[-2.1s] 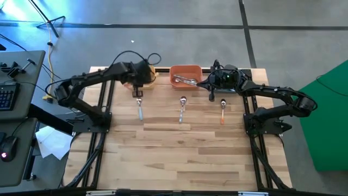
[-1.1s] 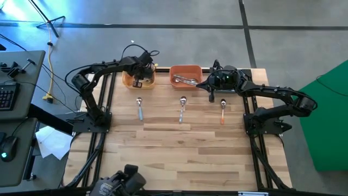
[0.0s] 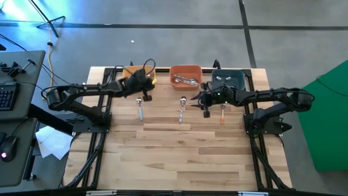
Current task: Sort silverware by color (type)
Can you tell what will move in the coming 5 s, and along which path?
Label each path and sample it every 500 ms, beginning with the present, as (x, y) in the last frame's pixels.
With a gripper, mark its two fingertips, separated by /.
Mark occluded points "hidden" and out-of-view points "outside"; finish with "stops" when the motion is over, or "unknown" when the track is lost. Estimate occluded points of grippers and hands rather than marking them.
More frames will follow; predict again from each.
silver spoon: (182, 109) (182, 109) (182, 109) (181, 109) (179, 104) (181, 83) (182, 75) stops
robot's left gripper: (154, 82)/(154, 82) (155, 92)/(155, 92) (155, 93)/(155, 93) (155, 93)/(155, 93) (155, 93)/(155, 93) (155, 93)/(155, 93) (155, 94)/(155, 94) (154, 97)/(154, 97) (140, 107)/(141, 108) (135, 104)/(140, 106) (140, 102)/(144, 104)
robot's right gripper: (191, 104)/(190, 99) (185, 105)/(184, 100) (184, 107)/(181, 101) (186, 107)/(184, 102) (185, 107)/(185, 107) (186, 79)/(186, 79) (190, 77)/(190, 76) (186, 76)/(187, 74) (179, 72)/(179, 72) (188, 82)/(188, 82) (194, 82)/(194, 82)

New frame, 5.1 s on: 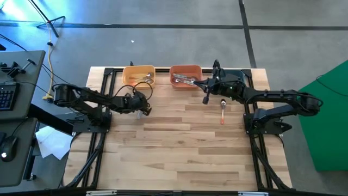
blue-handled spoon: (141, 109) hidden (161, 114) (164, 118) (166, 118) (169, 117) (197, 94) (218, 77) (224, 78) stops
robot's left gripper: (141, 102)/(144, 104) (155, 109)/(155, 109) (165, 115)/(165, 115) (167, 119)/(167, 119) (170, 119)/(170, 119) (170, 118)/(170, 119) (169, 110)/(170, 116) stops
robot's right gripper: (194, 82)/(194, 82) (192, 93)/(192, 93) (179, 110)/(179, 107) (173, 118)/(172, 111) (173, 119)/(173, 116) (172, 119)/(172, 119) (191, 95)/(191, 95) (228, 73)/(228, 73) (227, 77)/(227, 77) (228, 78)/(230, 78) (227, 84)/(230, 83)

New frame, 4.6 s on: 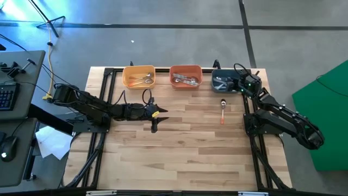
orange-handled spoon: (223, 112) (223, 112) (223, 112) (223, 111) (220, 109) (204, 104) (192, 103) (192, 108) (192, 110) (191, 110) (185, 104)
robot's left gripper: (168, 112)/(169, 118) (168, 111)/(169, 117) (165, 113)/(166, 119) (165, 113)/(166, 118) (165, 113)/(166, 118) (168, 113)/(168, 119) (180, 108)/(182, 115) (191, 108)/(190, 117) (195, 111)/(193, 119) (194, 116)/(194, 116) (191, 108)/(191, 108)
robot's right gripper: (227, 78)/(231, 78) (226, 88)/(228, 87) (224, 103)/(227, 102) (220, 109)/(223, 107) (219, 108)/(220, 107) (203, 106)/(203, 106) (189, 100)/(189, 100) (189, 107)/(189, 107) (189, 109)/(189, 109) (189, 110)/(189, 110) (188, 104)/(190, 98)

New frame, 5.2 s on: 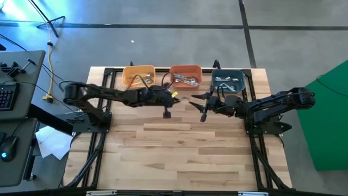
orange-handled spoon: (181, 99) (153, 81) (143, 74) (142, 75) stops
robot's left gripper: (181, 101)/(181, 101) (143, 78)/(143, 78) (137, 76)/(137, 76) (137, 77)/(137, 77) (133, 78)/(134, 81) (144, 76)/(145, 77) (153, 84)/(153, 84) (148, 96)/(148, 97) (144, 99)/(144, 100) (139, 102)/(139, 103) (137, 102)/(137, 103)
robot's right gripper: (190, 101)/(191, 96) (191, 100)/(191, 99) (191, 99)/(191, 98) (191, 99)/(191, 99) (191, 99)/(191, 99) (195, 97)/(195, 97) (206, 94)/(206, 94) (212, 95)/(212, 95) (215, 94)/(215, 94) (221, 96)/(221, 96) (222, 97)/(222, 97)

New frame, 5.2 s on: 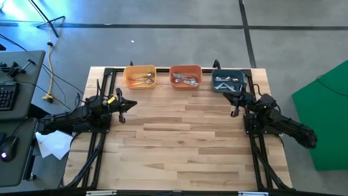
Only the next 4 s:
robot's right gripper: (223, 94)/(223, 94) (223, 97)/(223, 97) (219, 102)/(219, 102) stops

